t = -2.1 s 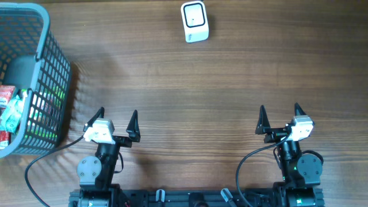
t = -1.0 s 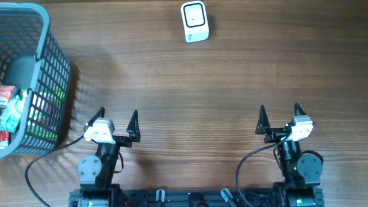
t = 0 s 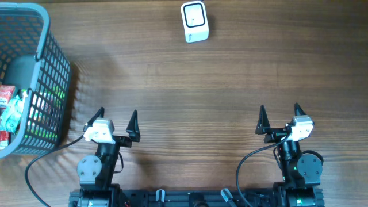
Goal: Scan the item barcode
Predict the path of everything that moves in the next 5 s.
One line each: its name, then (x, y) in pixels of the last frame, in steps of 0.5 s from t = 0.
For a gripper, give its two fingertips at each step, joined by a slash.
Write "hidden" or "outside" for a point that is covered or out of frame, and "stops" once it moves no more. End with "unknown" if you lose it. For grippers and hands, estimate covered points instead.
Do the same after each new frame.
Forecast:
green and white noodle cup: hidden hidden hidden hidden hidden hidden hidden hidden (24, 32) (120, 49) (193, 70)
robot's left gripper: (105, 108)/(135, 111) (89, 104)/(124, 104) (1, 88)/(38, 67) outside outside (9, 109)/(38, 110) (22, 111)/(47, 110) (32, 114)/(48, 113) outside (132, 44)/(153, 51) (201, 84)/(216, 92)

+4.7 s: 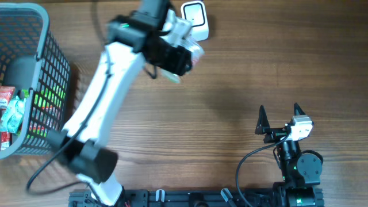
green and white noodle cup: (183, 61) (199, 77) (215, 93) stops
teal packet: (13, 114) (13, 114) (13, 114) (13, 114) (13, 114) (13, 114) (13, 115) hidden (149, 74) (156, 101) (157, 107)
robot's left gripper: (172, 58)/(189, 66) (207, 89)/(228, 101) (197, 50)/(222, 66) outside outside/(6, 93) outside/(13, 100) (0, 118)/(28, 107) outside (151, 68)/(152, 68) (157, 73)/(183, 83) outside/(22, 71)

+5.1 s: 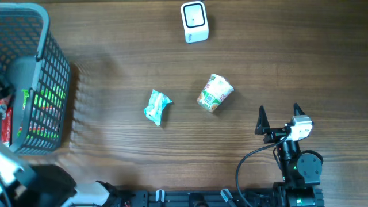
small pink tissue pack: (3, 99) (3, 99) (3, 97) (3, 94) (7, 86) (12, 83) (15, 82) (15, 82) (15, 82) (6, 73) hidden
red stick sachet: (6, 128) (6, 128) (6, 124) (5, 121) (5, 112) (23, 107) (33, 105) stops
robot's left gripper: outside/(11, 85) outside (1, 128)/(13, 124) (1, 138)/(14, 134) (1, 116)/(1, 116) (32, 115)/(39, 113) outside/(19, 87) outside/(11, 70) (6, 82)/(26, 75) (10, 78)/(20, 74) (27, 108)/(39, 104)

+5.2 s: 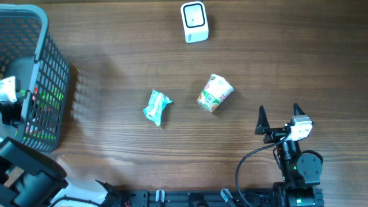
green snack bag: (38, 113) (38, 113) (36, 113) (33, 112) (31, 112) (28, 111) hidden hidden hidden (129, 113) (129, 113)
red stick sachet: (33, 105) (32, 107) (26, 111) (23, 112) (22, 113) (19, 114) hidden hidden hidden hidden hidden
robot's left gripper: (26, 112)/(39, 108) (21, 115)/(49, 110) (23, 117)/(52, 113) (16, 118)/(45, 114) (12, 122)/(41, 116) (31, 119)/(32, 119) outside (78, 72)/(82, 72) (110, 100)/(135, 105) (102, 94)/(130, 100) (102, 94)/(130, 100)

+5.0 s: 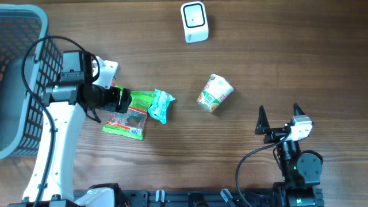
small pink tissue pack: (113, 85) (140, 92) hidden hidden hidden hidden hidden (165, 77) (172, 75) (181, 71) (181, 71)
robot's left gripper: (102, 94)/(130, 100) (140, 100)/(158, 101) (137, 105)/(158, 106) (134, 110)/(163, 114) (161, 104)/(183, 110) (157, 87)/(181, 87) (157, 88)/(181, 87) (157, 88)/(181, 88) (178, 73)/(183, 61) (187, 77)/(189, 70) (188, 75)/(189, 68)
robot's right gripper: (262, 107)/(293, 104) (262, 107)/(293, 104) (262, 107)/(293, 104) (262, 107)/(293, 104) (262, 107)/(293, 104) (262, 107)/(293, 104) (258, 108)/(288, 104) (239, 100)/(259, 98) (214, 90)/(218, 86) (196, 76)/(200, 71) (192, 74)/(193, 72)

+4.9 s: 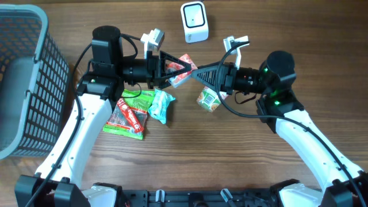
green and white noodle cup: (215, 93) (215, 93) (215, 93) (215, 93) (215, 93) (215, 93) (215, 93) (211, 93) (207, 94) (227, 76) (227, 46)
small pink tissue pack: (181, 71) (181, 70) (184, 74) (183, 99) (178, 132) stops
robot's left gripper: (188, 75)/(189, 68) (188, 74)/(189, 69) (187, 70)/(192, 64) (142, 76)/(155, 64) (131, 89)/(151, 81) (194, 81)/(194, 81) (199, 78)/(199, 78) (200, 80)/(200, 80) (198, 81)/(198, 81) (130, 55)/(133, 54) (88, 70)/(108, 52)
robot's right gripper: (193, 73)/(194, 71) (192, 70)/(194, 69) (188, 69)/(189, 69) (176, 108)/(178, 107) (185, 105)/(208, 100) (230, 93)/(251, 100) (219, 95)/(230, 102) (211, 91)/(220, 96) (205, 91)/(214, 93) (216, 88)/(230, 87) (220, 54)/(241, 46)

